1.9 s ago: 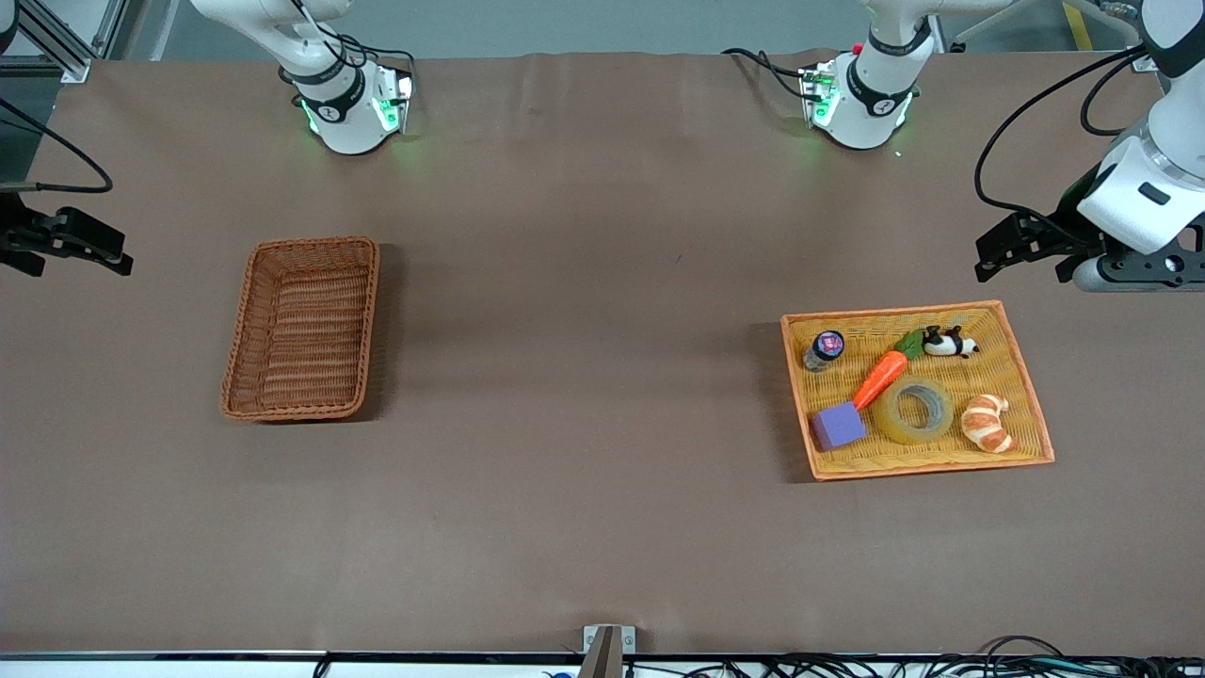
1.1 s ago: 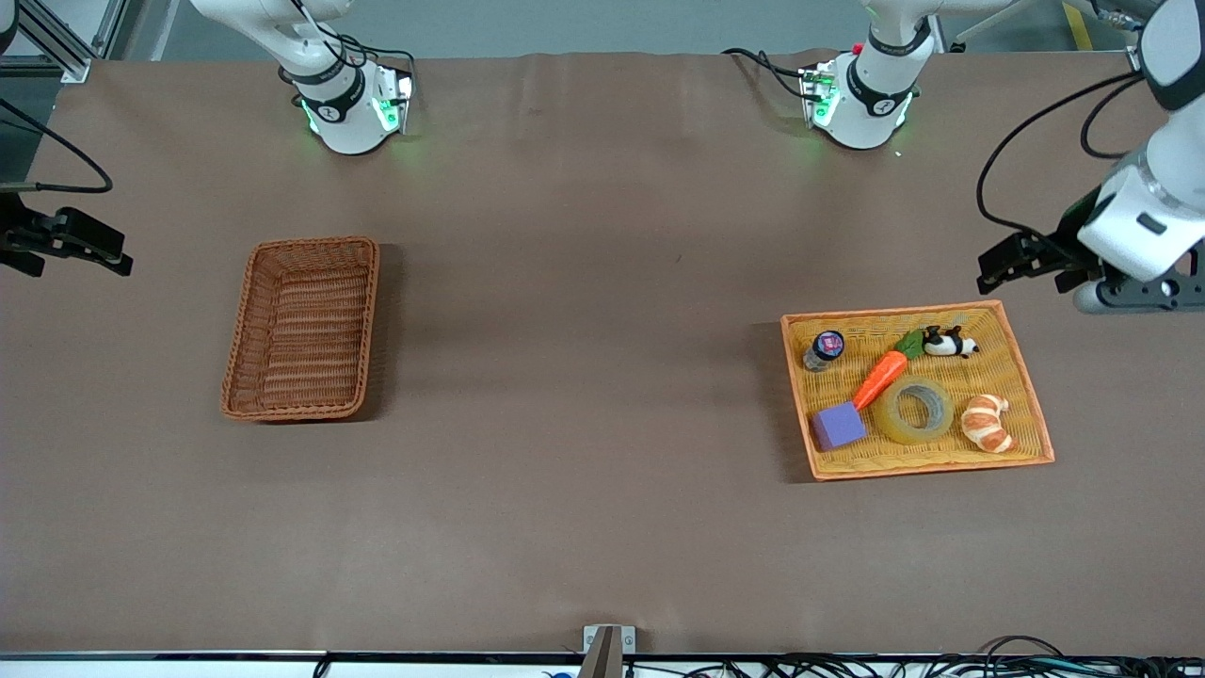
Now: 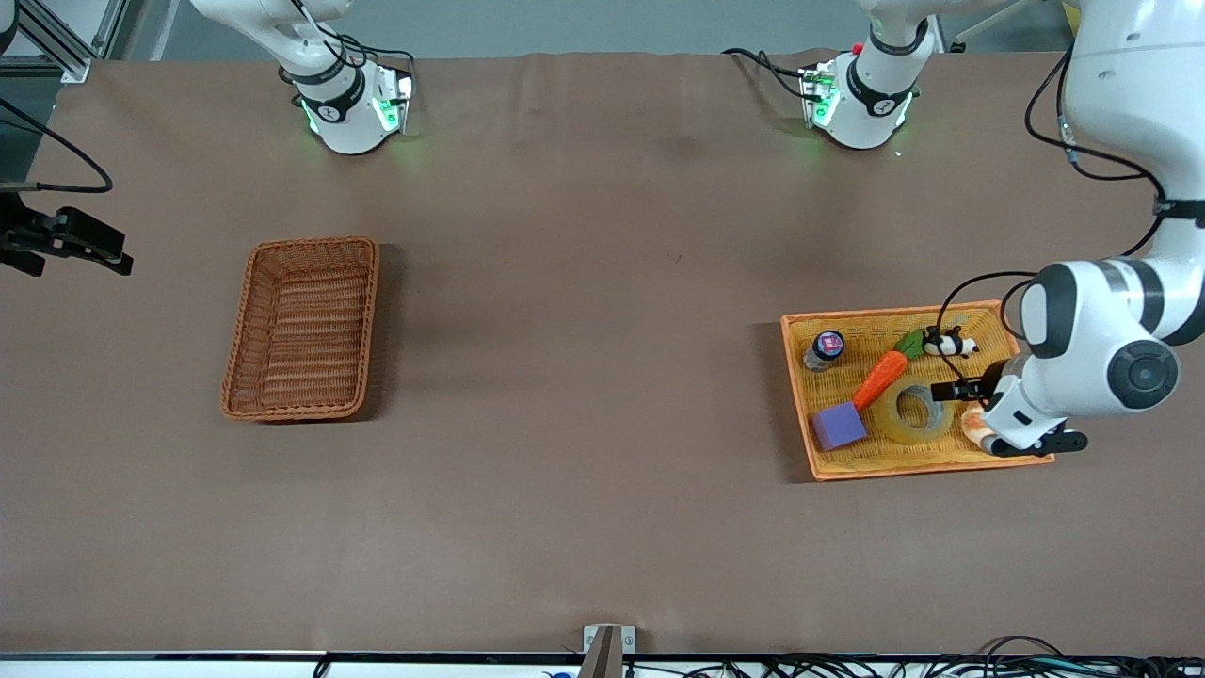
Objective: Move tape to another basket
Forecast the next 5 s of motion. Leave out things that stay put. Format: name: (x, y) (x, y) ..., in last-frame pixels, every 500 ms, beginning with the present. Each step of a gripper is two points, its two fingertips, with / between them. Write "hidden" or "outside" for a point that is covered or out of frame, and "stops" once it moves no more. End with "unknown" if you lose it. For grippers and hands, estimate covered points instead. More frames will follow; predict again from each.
yellowish tape roll: (913, 411) (915, 409) (921, 403) (926, 398) (889, 390) (760, 370) (645, 348) (567, 341) (545, 344) (539, 348) (533, 352)
robot's left gripper: (939, 392)/(994, 386) (923, 405)/(973, 400) (933, 405)/(951, 403) (969, 399)/(982, 398) (916, 390)/(930, 390) (784, 370)/(798, 372) (660, 348)/(672, 350) (582, 342)/(594, 344) (553, 337)/(564, 340) (548, 341)/(563, 345) (535, 339)/(585, 353)

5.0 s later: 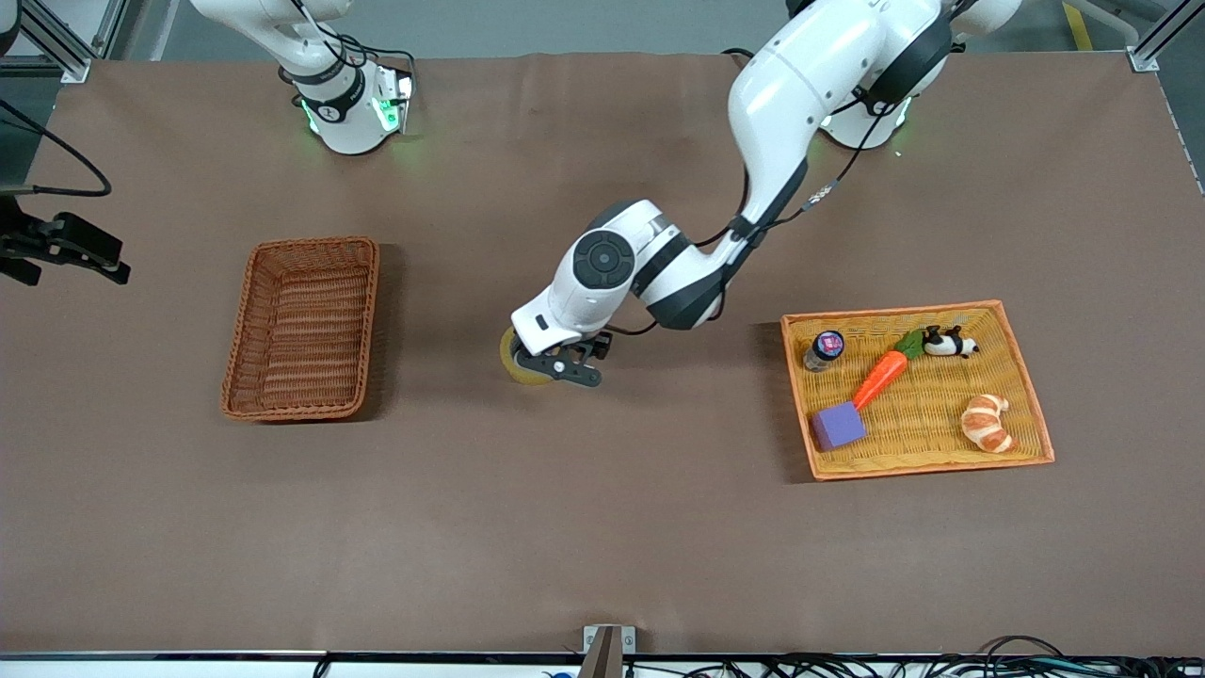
yellowish tape roll: (533, 352) (533, 352) (533, 352) (533, 352) (533, 352) (539, 351) (519, 351) (358, 356) (311, 341) stops
robot's left gripper: (532, 339)/(579, 353) (649, 352)/(712, 359) (839, 358)/(909, 360) (934, 329)/(1008, 328) (1014, 288)/(1092, 286) (1007, 263)/(1086, 262) (994, 266)/(1072, 266) (968, 271)/(1042, 273) (969, 271)/(1043, 274) (977, 272)/(1053, 274) (981, 273)/(1057, 274)
robot's right gripper: (43, 278)/(125, 276) (234, 316)/(308, 312) (424, 345)/(483, 338) (484, 352)/(534, 345) (492, 356)/(540, 349) (506, 355)/(528, 352) (493, 351)/(505, 352) (324, 356)/(338, 357) (268, 345)/(280, 345) stops

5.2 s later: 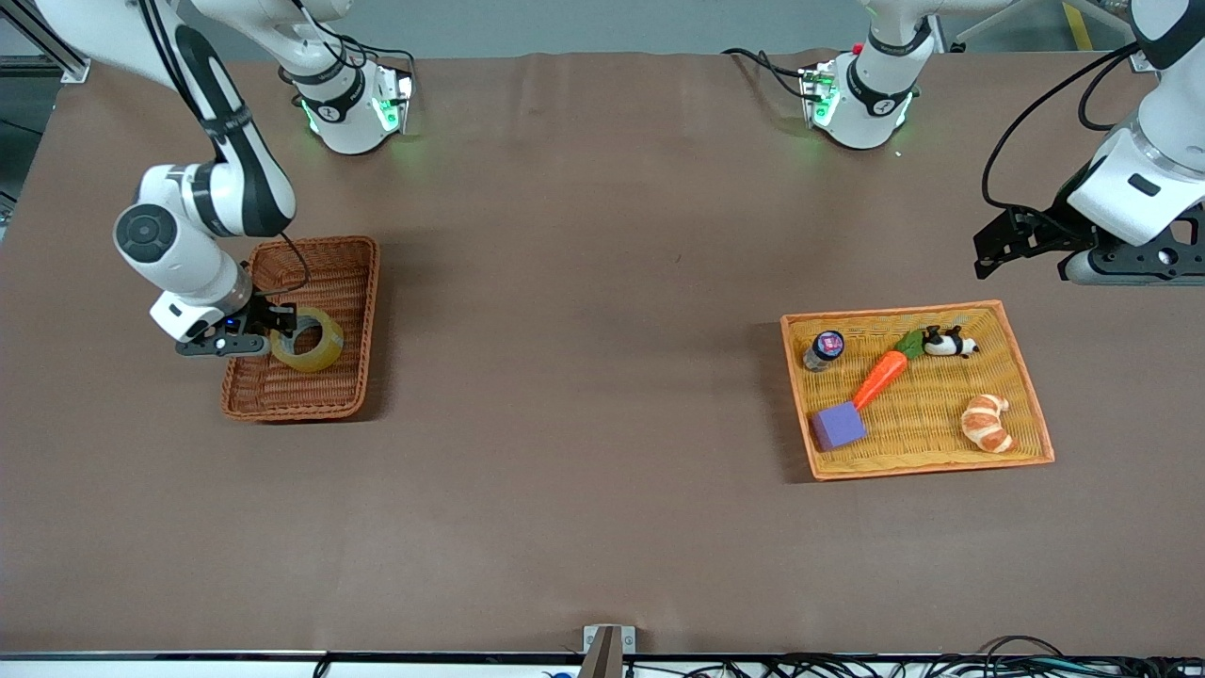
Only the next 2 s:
robot's right gripper: (259, 334)/(285, 333) (202, 331)/(262, 329) (105, 310)/(180, 312) (29, 244)/(111, 250) (45, 241)/(126, 244)

